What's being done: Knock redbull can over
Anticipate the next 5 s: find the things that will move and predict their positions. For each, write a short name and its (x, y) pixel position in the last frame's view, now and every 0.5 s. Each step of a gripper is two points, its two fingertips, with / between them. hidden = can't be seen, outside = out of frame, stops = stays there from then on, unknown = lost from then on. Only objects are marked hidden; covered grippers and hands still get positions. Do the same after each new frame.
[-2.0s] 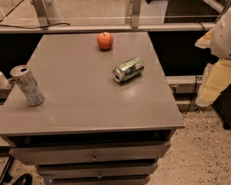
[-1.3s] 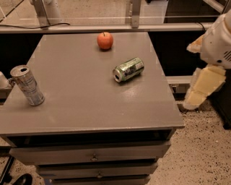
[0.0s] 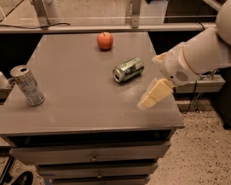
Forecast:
silver and blue Red Bull can: (28, 86) (28, 86) (28, 86) (28, 86) (28, 86) (28, 86) (28, 86) (28, 86) (27, 87) (28, 85) (34, 76)
robot gripper with yellow fingers: (140, 107)/(153, 60) (114, 95)/(133, 56) (89, 90)/(112, 56) (70, 93)/(93, 59) (61, 95)/(82, 60) (43, 103)/(62, 66) (27, 109)/(45, 72) (17, 108)/(35, 74) (13, 101)/(26, 80) (16, 96)/(25, 81) (25, 88)/(32, 74)

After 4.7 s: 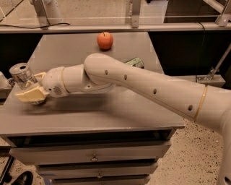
silver and blue Red Bull can: (27, 84) (37, 73) (50, 65) (62, 63) (74, 69) (77, 71) (80, 74) (80, 76) (71, 83) (72, 85) (72, 86)
robot gripper with yellow fingers: (16, 95)/(25, 80) (29, 84)/(35, 71) (44, 78)/(49, 64) (60, 77)/(63, 62) (75, 83)/(77, 68) (78, 86)/(80, 69) (82, 88)/(83, 71) (83, 91)/(85, 71) (82, 98)/(86, 64) (80, 98)/(85, 62) (81, 92)/(87, 52)

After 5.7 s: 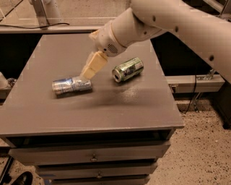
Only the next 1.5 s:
robot gripper with yellow fingers: (82, 78)/(90, 35) (95, 71)/(105, 29) (107, 63)/(119, 22) (115, 58)/(129, 17)

